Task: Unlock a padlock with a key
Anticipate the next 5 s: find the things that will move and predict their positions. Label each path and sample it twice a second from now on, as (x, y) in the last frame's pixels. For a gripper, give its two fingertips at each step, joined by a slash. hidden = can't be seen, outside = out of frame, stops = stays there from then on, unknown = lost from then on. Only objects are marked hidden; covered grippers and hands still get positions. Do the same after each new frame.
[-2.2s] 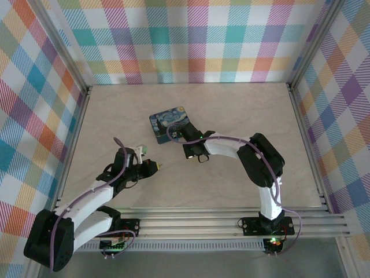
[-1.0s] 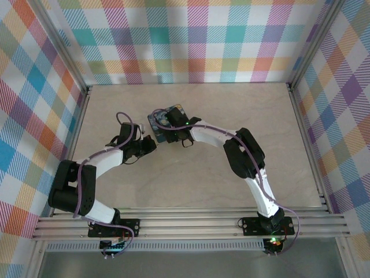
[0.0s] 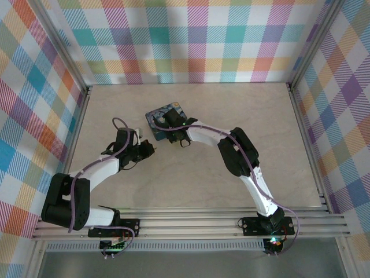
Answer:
blue Starry Night tin box: (166, 121) (168, 124) (176, 127) (183, 132) (187, 128) (190, 127) (191, 126) (192, 129) stops
small silver key: (156, 148) (161, 150) (167, 154) (171, 147) (172, 149) (174, 144) (178, 142) (181, 141) (183, 141) stops
robot's left gripper: (151, 148)/(151, 148) (155, 152)/(155, 152) (164, 152)/(164, 152) (169, 147)/(169, 147) (167, 148)/(167, 148) (172, 143)/(172, 143) (175, 141)/(175, 141) (179, 140)/(179, 140) (181, 140)/(181, 140) stops
robot's right gripper: (173, 132)/(176, 131) (172, 134)/(176, 133) (181, 137)/(184, 136) (187, 143)/(191, 143) (185, 135)/(188, 135) (186, 132)/(190, 133) (188, 131)/(191, 132) stops

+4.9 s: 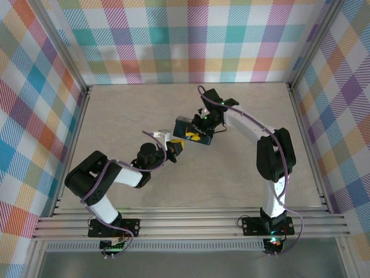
blue Starry Night tin box: (194, 130) (195, 130) (196, 129) (196, 130) (196, 131) (196, 132) (196, 135) (196, 137) (196, 138) stops
small silver key: (185, 140) (187, 140) (189, 140) (190, 141) (191, 142) (192, 147) (193, 152) (195, 158) (194, 160) stops
small blue padlock: (189, 138) (191, 137) (191, 136) (192, 137) (193, 139) (194, 143) (195, 149) (196, 155) (196, 157) stops
robot's left gripper: (182, 140)/(182, 140) (184, 140)/(184, 140) (187, 141)/(188, 141) (188, 142)/(188, 142) (189, 143)/(189, 143) (188, 141)/(188, 141) (189, 147)/(189, 147) (193, 157)/(193, 157) (193, 160)/(193, 160) stops
robot's right gripper: (189, 133)/(192, 135) (190, 132)/(193, 134) (191, 132)/(194, 134) (192, 133)/(195, 135) (193, 135)/(196, 137) (192, 137)/(195, 138) (193, 142)/(196, 144) (195, 151)/(198, 152) (194, 152)/(200, 154) (195, 153)/(203, 157) (197, 154)/(205, 158)

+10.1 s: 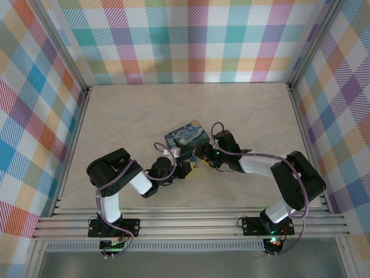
small silver key: (197, 167) (196, 167) (195, 168) (193, 167) (188, 165) hidden hidden hidden hidden hidden hidden
robot's left gripper: (191, 163)/(191, 163) (191, 164)/(192, 164) (192, 164)/(192, 164) (192, 164)/(192, 164) (183, 160)/(185, 160) (178, 160)/(179, 160) (172, 156)/(174, 155) (173, 156)/(174, 156) (170, 160)/(171, 159) (168, 159)/(169, 159) (166, 161)/(168, 161)
robot's right gripper: (196, 151)/(203, 156) (192, 153)/(200, 156) (192, 155)/(199, 157) (194, 156)/(196, 157) (193, 155)/(202, 157) (189, 156)/(199, 156) (186, 155)/(196, 154) (184, 156)/(194, 153) stops

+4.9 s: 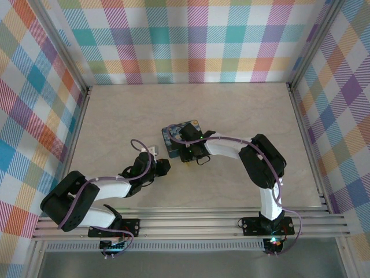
small blue padlock: hidden (186, 160) (185, 159) (184, 158) (183, 155) stops
robot's left gripper: (166, 161)/(168, 161) (166, 162)/(167, 162) (164, 161)/(170, 161) (171, 164)/(174, 162) (176, 159)/(178, 156) (179, 158)/(180, 156) (178, 156)/(179, 152) (179, 155)/(180, 151) (179, 157)/(180, 153) (181, 154)/(181, 153) (182, 153)/(182, 153)
robot's right gripper: (185, 154)/(192, 152) (187, 152)/(189, 151) (187, 151)/(188, 151) (187, 153)/(188, 153) (185, 149)/(186, 149) (185, 148)/(185, 148) (185, 149)/(186, 149) (185, 148)/(186, 148) stops

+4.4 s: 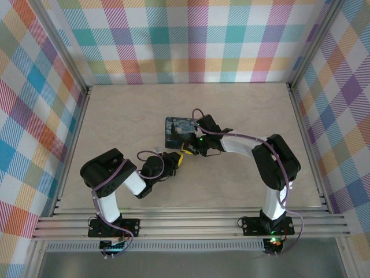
blue Starry Night tin box: (183, 133) (182, 135) (181, 137) stops
small silver key: (183, 153) hidden hidden hidden hidden (183, 160) (184, 161) (184, 163) (185, 164) (185, 163) (183, 159)
robot's left gripper: (181, 154)/(181, 153) (181, 153)/(181, 153) (182, 155)/(183, 155) (168, 161)/(174, 160) (172, 159)/(176, 157) (178, 157)/(181, 155) (179, 158)/(181, 156) (180, 159)/(182, 157) (180, 160)/(182, 158) (181, 160)/(183, 158) (178, 159)/(180, 156)
robot's right gripper: (184, 147)/(185, 147) (185, 146)/(185, 146) (186, 148)/(186, 148) (184, 154)/(184, 154) (184, 153)/(184, 153) (184, 151)/(186, 152) (182, 150)/(187, 153) (181, 150)/(189, 154) (181, 150)/(189, 154) (184, 151)/(187, 153) (185, 151)/(186, 152)

